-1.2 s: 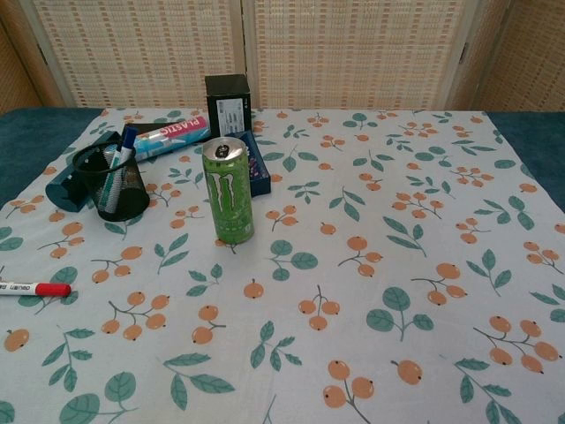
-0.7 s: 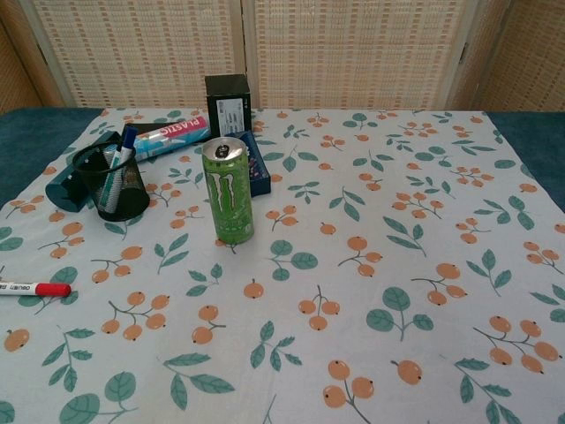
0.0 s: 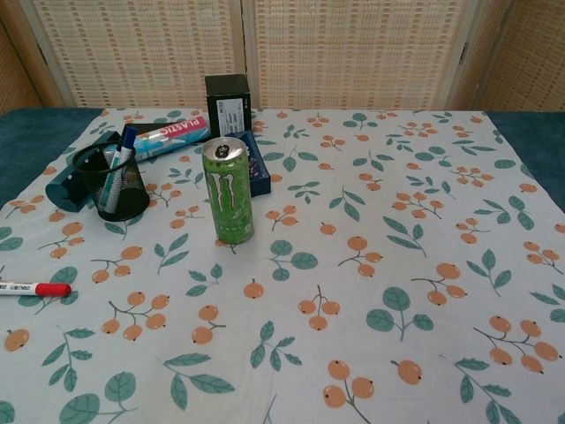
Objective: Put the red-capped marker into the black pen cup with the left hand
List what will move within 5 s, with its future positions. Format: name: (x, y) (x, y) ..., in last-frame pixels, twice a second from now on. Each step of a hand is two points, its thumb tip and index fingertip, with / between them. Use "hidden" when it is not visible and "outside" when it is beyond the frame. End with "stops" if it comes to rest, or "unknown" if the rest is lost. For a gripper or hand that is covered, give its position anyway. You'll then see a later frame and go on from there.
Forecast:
red-capped marker: (24, 289) (24, 289) (24, 289) (23, 291) (19, 299) (15, 268) (19, 123) (77, 85) (94, 105) (109, 171) (109, 171)
left robot hand: outside outside (2, 301)/(29, 245) (11, 311)/(38, 268) (14, 309)/(31, 286) (11, 278)/(26, 254) (19, 122)/(24, 97) (72, 81)/(71, 62) (90, 99)/(91, 78) (92, 101)/(110, 80) outside

